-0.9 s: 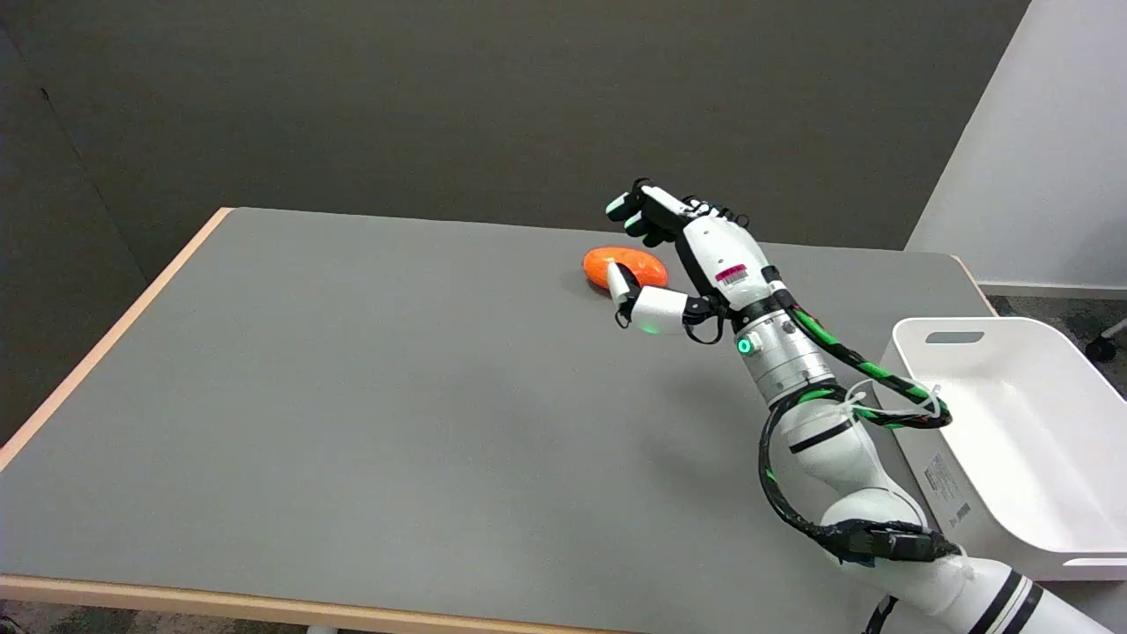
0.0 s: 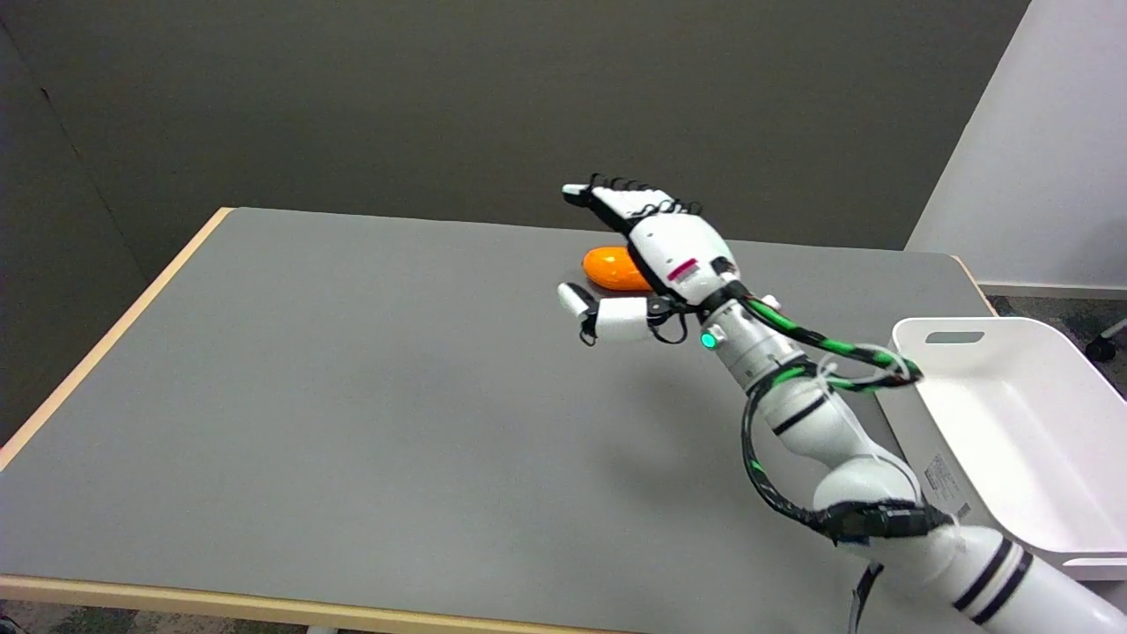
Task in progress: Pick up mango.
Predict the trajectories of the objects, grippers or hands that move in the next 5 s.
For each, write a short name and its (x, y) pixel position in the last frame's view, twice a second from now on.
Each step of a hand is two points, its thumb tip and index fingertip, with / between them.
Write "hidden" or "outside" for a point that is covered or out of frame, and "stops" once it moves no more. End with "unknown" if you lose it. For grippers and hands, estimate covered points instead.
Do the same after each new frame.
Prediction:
five-fingered robot hand: (562, 287)/(565, 192) (548, 313)/(546, 229) (560, 284)/(562, 204) (568, 274)/(572, 195) (575, 269)/(580, 190) (582, 270)/(587, 195) (592, 278)/(598, 207) (603, 285)/(608, 220) (605, 291)/(612, 230) (595, 298)/(606, 237) (586, 303)/(600, 243)

